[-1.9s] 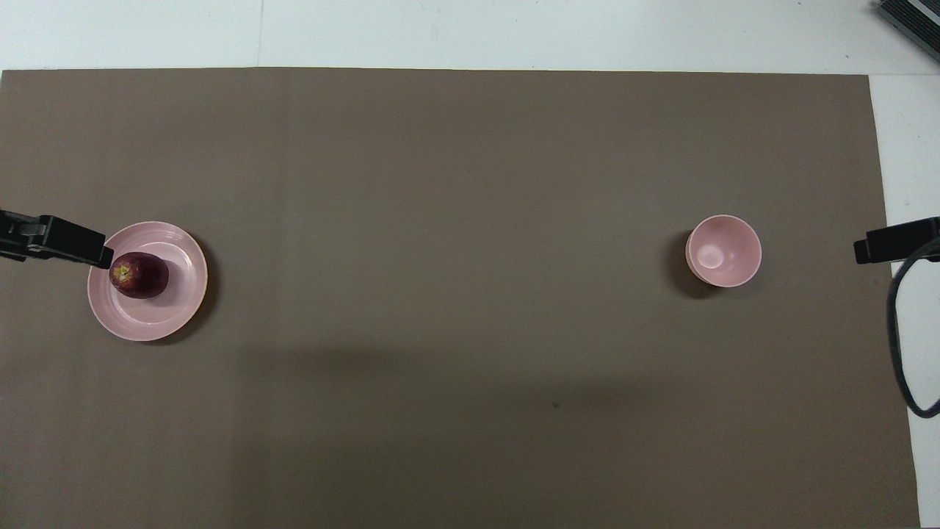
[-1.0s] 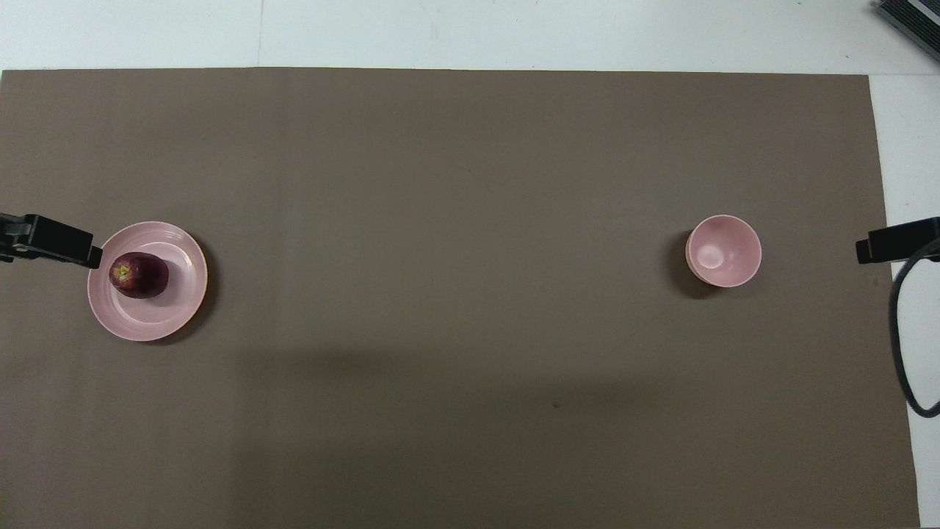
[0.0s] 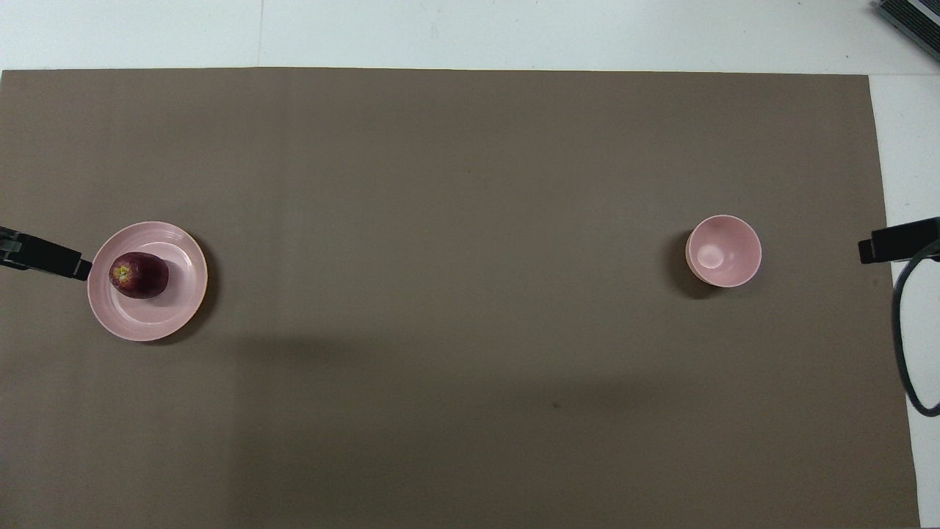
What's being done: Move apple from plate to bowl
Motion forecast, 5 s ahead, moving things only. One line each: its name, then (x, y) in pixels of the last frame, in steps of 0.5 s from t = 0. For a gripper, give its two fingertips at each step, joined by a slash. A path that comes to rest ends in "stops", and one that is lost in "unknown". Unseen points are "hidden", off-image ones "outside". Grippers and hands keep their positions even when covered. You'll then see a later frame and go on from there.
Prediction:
dark red apple: (139, 275) (139, 275) (139, 275) (139, 275) (139, 275) (138, 273) (136, 269) (130, 261) (159, 253) (236, 257) (331, 279)
robot's left gripper: (81, 270)/(10, 255) (94, 276)/(32, 255) (116, 287)/(62, 262) (149, 285)/(101, 262) (158, 288)/(112, 265) (159, 288)/(115, 267) (159, 282)/(123, 264) (152, 272)/(112, 258) (185, 258)/(141, 253) (267, 263)/(223, 254) (361, 282)/(318, 283)
robot's right gripper: outside/(867, 252) outside/(871, 251) outside/(871, 251) outside/(870, 251) outside/(870, 251) outside/(863, 258) (892, 273)/(812, 279) (822, 277)/(757, 284) (755, 289)/(705, 287) (698, 283)/(665, 283) (663, 273)/(645, 267)

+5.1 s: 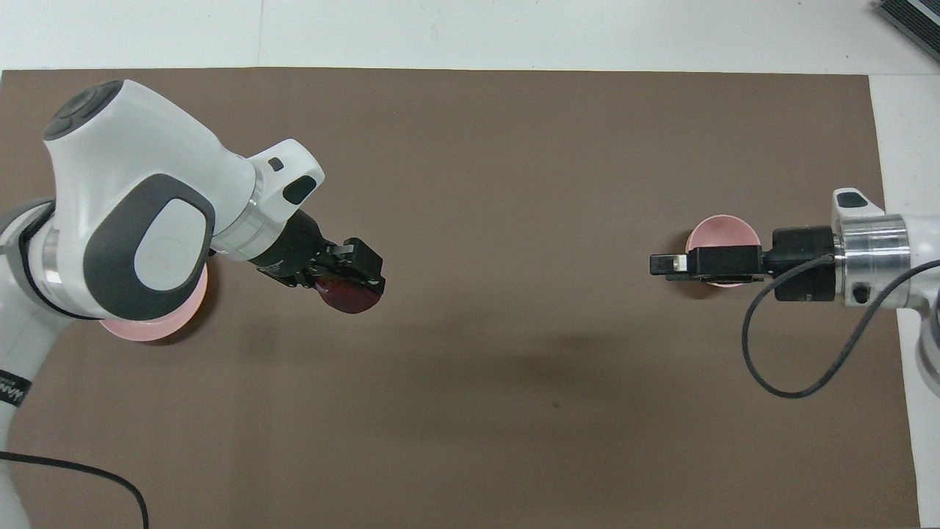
dark red apple: (348, 284) (427, 311) (491, 326) (534, 312) (578, 312) (622, 312) (657, 326) (676, 343) stops
robot's left gripper: (379, 286)/(335, 289) (461, 305)/(415, 322) (523, 310)/(480, 346) (562, 282)/(528, 333) (580, 259)/(559, 317) (644, 277)/(626, 337) (678, 292)/(662, 355) (700, 307)/(683, 370) stops
robot's right gripper: (665, 273)/(649, 266) (673, 275)/(658, 269) (675, 274)/(661, 267) (673, 275)/(659, 269) (672, 295)/(661, 287) (669, 292)/(669, 278) (653, 304)/(652, 290) (663, 325)/(668, 310) (670, 332)/(677, 317) (670, 341)/(676, 329) (670, 343)/(677, 331)

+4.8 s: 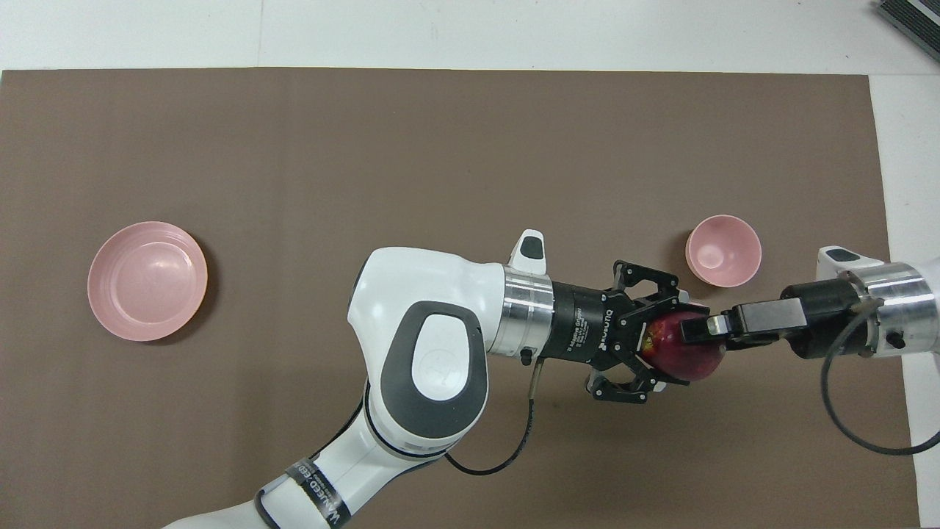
dark red apple: (683, 347) (683, 347) (683, 346) (680, 347) (694, 338) (714, 309) (710, 263) (723, 244) (731, 233) stops
robot's left gripper: (706, 311)/(689, 374) (705, 310)/(688, 373) (705, 309)/(689, 373) (700, 299)/(679, 377) (661, 276)/(635, 348) (585, 255)/(556, 318) (508, 270)/(466, 318) (415, 260)/(371, 303) (354, 258)/(304, 296) (268, 269)/(207, 297) (214, 257)/(147, 285)
robot's right gripper: (670, 343)/(677, 331) (670, 347)/(677, 336) (670, 351)/(675, 341) (671, 354)/(674, 345) (692, 348)/(683, 345) (732, 310)/(702, 316) (736, 258)/(694, 278) (758, 231)/(715, 259) (764, 222)/(721, 253) (755, 209)/(715, 242) (758, 213)/(719, 245)

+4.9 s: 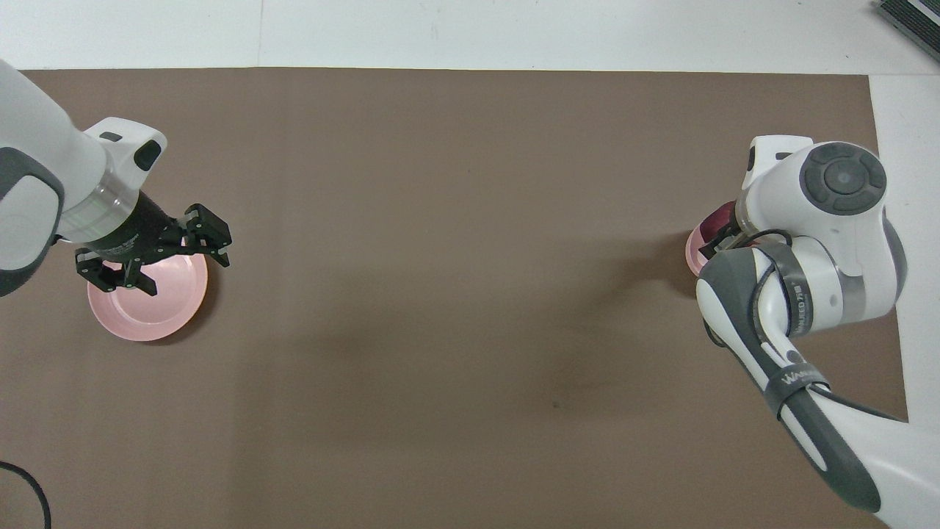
dark red apple: (728, 226) (730, 233) (727, 240) (724, 244) stops
robot's left gripper: (222, 261)/(155, 288) (197, 230)/(132, 260) (199, 243)/(130, 260) (175, 248)/(104, 252) (155, 246)/(77, 246) (113, 257)/(30, 256) (105, 256)/(22, 257) stops
robot's right gripper: (758, 212)/(719, 244) (761, 220)/(722, 251) (757, 229)/(719, 257) (757, 230)/(716, 259) (756, 226)/(710, 255) (777, 214)/(720, 233) (869, 214)/(793, 226) outside/(876, 251) outside/(863, 268) outside/(859, 270) (932, 267)/(847, 278)

